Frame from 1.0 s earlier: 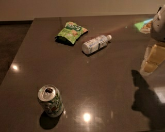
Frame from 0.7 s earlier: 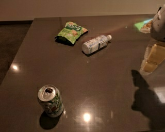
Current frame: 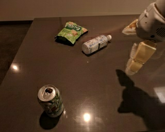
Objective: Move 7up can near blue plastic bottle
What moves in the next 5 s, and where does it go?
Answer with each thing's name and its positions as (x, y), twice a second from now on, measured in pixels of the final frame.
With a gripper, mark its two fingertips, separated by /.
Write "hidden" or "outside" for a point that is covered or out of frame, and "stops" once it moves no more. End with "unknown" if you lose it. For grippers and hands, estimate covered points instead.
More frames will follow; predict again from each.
green and silver 7up can: (51, 101) (51, 101) (51, 101) (51, 101) (51, 101) (51, 101) (51, 101) (51, 100) (51, 98) (60, 84) (73, 67)
robot gripper: (123, 32)/(128, 73) (106, 40)/(114, 85) (90, 50)/(99, 99) (77, 59)/(86, 111) (67, 66)/(76, 121) (61, 69)/(67, 122) (56, 73)/(58, 124) (52, 77)/(51, 121) (50, 84)/(47, 108) (60, 71)/(56, 91) (74, 55)/(69, 71)

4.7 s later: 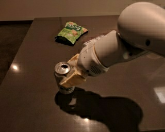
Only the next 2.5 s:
green and silver 7up can: (64, 78) (78, 61) (89, 51) (93, 49) (95, 48) (96, 49)
robot gripper: (65, 65)/(61, 84) (79, 50)/(74, 65) (91, 41)/(85, 53) (95, 40)/(89, 51) (96, 39)/(91, 50) (97, 38)/(92, 51)

